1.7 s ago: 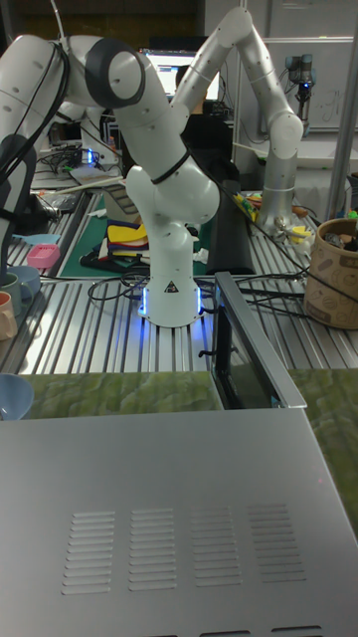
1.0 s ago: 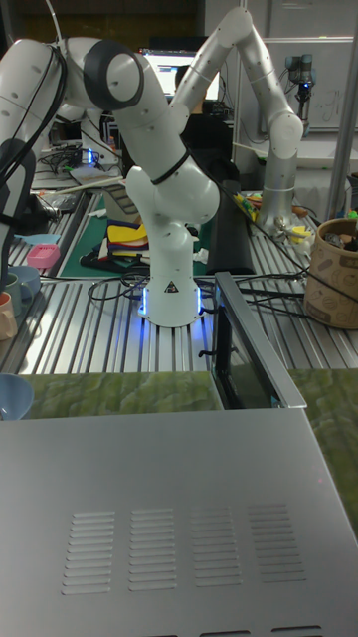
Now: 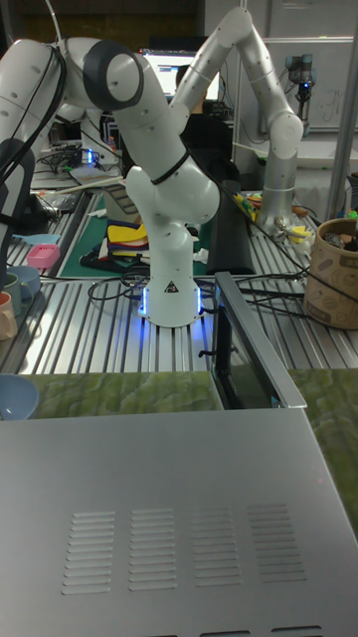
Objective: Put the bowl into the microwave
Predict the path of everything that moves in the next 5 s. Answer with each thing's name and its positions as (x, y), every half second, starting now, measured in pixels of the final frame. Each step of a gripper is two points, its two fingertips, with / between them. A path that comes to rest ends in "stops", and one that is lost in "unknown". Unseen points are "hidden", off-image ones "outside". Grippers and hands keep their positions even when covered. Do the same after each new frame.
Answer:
light blue bowl: (17, 399) (19, 399) (19, 399) (21, 399) (22, 395) (21, 397) (22, 398) (26, 396) (31, 395) (39, 392) (53, 388)

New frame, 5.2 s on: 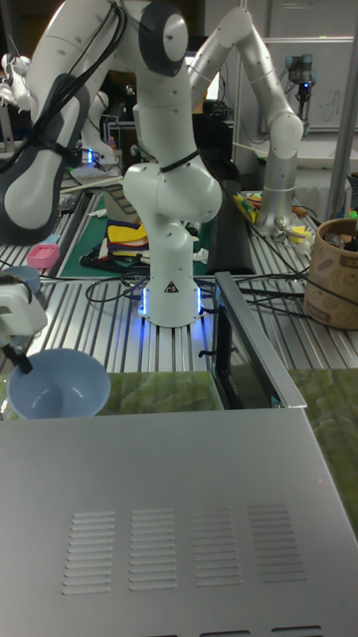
light blue bowl: (59, 386) (68, 387) (79, 389) (90, 392) (96, 404) (101, 407) (107, 405) (113, 406) (118, 408) (124, 411) (127, 419)
white gripper with black fingers: (29, 371)/(24, 370) (37, 372)/(33, 371) (48, 374)/(44, 373) (59, 377)/(54, 376) (67, 388)/(62, 386) (73, 391)/(68, 389) (77, 390)/(73, 388) (83, 390)/(78, 388) (90, 391)/(85, 389) (96, 393)/(91, 391) (100, 400)/(96, 397)

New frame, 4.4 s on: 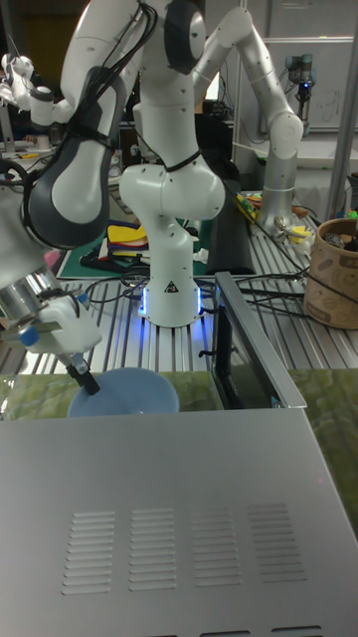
light blue bowl: (123, 409) (126, 417) (130, 425) (133, 433) (135, 433) (137, 433) (138, 432) (139, 432) (141, 434) (143, 437) hidden
white gripper with black fingers: (95, 392)/(91, 390) (99, 399)/(95, 396) (103, 406)/(99, 403) (107, 413)/(103, 409) (107, 413)/(103, 409) (109, 412)/(105, 409) (114, 409)/(111, 406) (120, 406)/(116, 403) (124, 409)/(121, 405) (129, 411)/(126, 407) (127, 418)/(125, 414)

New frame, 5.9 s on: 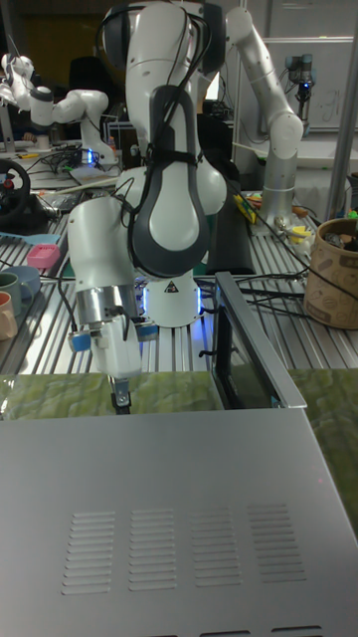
white gripper with black fingers: (124, 430)/(123, 426) (127, 435)/(126, 431) (130, 440)/(129, 436) (133, 444)/(132, 440) (136, 449)/(135, 445) (139, 453)/(138, 449) (139, 456)/(137, 447) (139, 458)/(137, 444) (139, 460)/(137, 442) (139, 462)/(136, 440) (139, 464)/(136, 437)

